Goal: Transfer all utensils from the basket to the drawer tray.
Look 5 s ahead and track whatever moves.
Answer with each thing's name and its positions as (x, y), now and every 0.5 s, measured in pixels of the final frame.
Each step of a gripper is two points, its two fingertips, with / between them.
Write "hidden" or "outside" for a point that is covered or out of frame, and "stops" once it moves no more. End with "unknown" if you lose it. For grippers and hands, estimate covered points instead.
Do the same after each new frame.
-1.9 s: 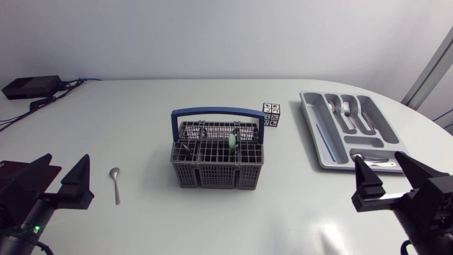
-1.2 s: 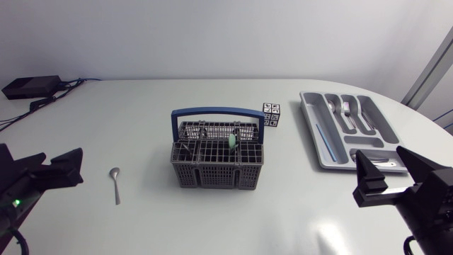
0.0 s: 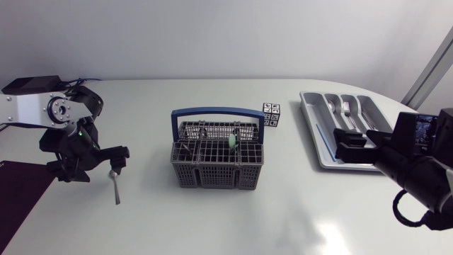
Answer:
metal teaspoon with flat handle: (115, 184) (115, 184) (115, 184) (113, 175) (114, 157) (145, 120) (183, 102) (226, 117) (242, 115) (244, 108) (244, 109)
robot's left gripper: (89, 179)/(121, 172) (102, 185)/(124, 179) (114, 177)/(121, 175) (120, 178)/(121, 177) (114, 148)/(114, 148) (145, 111)/(146, 111) (188, 94)/(188, 94) (233, 109)/(233, 109) (248, 106)/(249, 106) (248, 102)/(248, 102) (232, 92)/(242, 89)
robot's right gripper: (332, 131)/(367, 134) (328, 132)/(362, 135) (327, 132)/(361, 135) (330, 130)/(365, 133) (328, 140)/(362, 143) (297, 151)/(326, 144) (262, 154)/(285, 136) (238, 147)/(258, 129) (233, 133)/(244, 124) (237, 127)/(238, 126) (242, 127)/(242, 127)

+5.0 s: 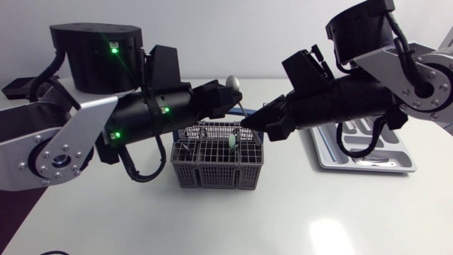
metal teaspoon with flat handle: (244, 109) (268, 136) (345, 129) (368, 140) (378, 153) (372, 162) (372, 162) (372, 162) (372, 162) hidden hidden
shiny metal teaspoon: (189, 160) (189, 160) (189, 160) (189, 160) (189, 160) (189, 160) (189, 160) (189, 160) (190, 158) (191, 153) (189, 143)
robot's left gripper: (232, 92)/(242, 89) (176, 36)/(194, 21) (162, 69)/(181, 65) (166, 82)/(183, 98) (180, 119)/(186, 148) (186, 126)/(186, 157) (182, 130)/(179, 158) (186, 141)/(182, 161) (189, 144)/(187, 152) (190, 139)/(189, 140) (184, 124)/(184, 125)
robot's right gripper: (242, 127)/(242, 127) (267, 149)/(267, 149) (343, 141)/(343, 141) (382, 159)/(382, 159) (383, 162)/(383, 161) (383, 169)/(387, 153) (360, 165)/(368, 135) (327, 180)/(334, 142) (317, 187)/(324, 148) (316, 196)/(323, 156) (311, 200)/(318, 158)

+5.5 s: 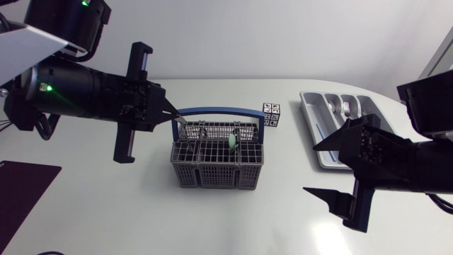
shiny metal teaspoon: (186, 133) (211, 111) (246, 128) (258, 135) (256, 140) (281, 145) (345, 149) (356, 153) (368, 158) (371, 160) (371, 160)
robot's left gripper: (178, 114)/(178, 114) (193, 87)/(193, 87) (225, 107)/(225, 107) (236, 114)/(236, 114) (236, 116)/(237, 116) (233, 86)/(246, 93) (211, 94)/(227, 106) (216, 123)/(230, 139) (221, 139)/(234, 156) (229, 139)/(241, 158) (231, 142)/(241, 156)
robot's right gripper: (303, 194)/(314, 151) (274, 171)/(296, 132) (247, 152)/(268, 121) (246, 141)/(254, 129) (249, 135)/(250, 134) (260, 148)/(261, 147) (332, 156)/(332, 156) (370, 162)/(370, 161) (372, 163)/(372, 162) (374, 161)/(379, 143) (354, 167)/(363, 145)

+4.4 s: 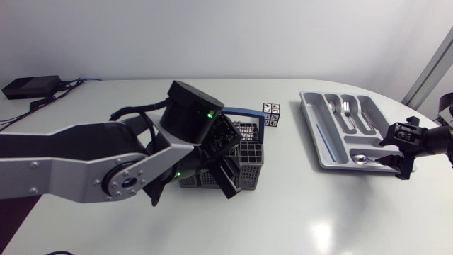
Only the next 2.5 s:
teaspoon with greenish sheen: hidden hidden hidden hidden (239, 138) (240, 122)
robot's left gripper: (227, 140)/(240, 158) (231, 142)/(241, 157) (235, 147)/(241, 156) (240, 146)/(242, 148) (239, 123)/(240, 124) (235, 104)/(236, 105)
robot's right gripper: (374, 164)/(378, 147) (358, 169)/(365, 146) (343, 171)/(353, 146) (338, 173)/(348, 147) (327, 175)/(337, 148) (312, 164)/(326, 137)

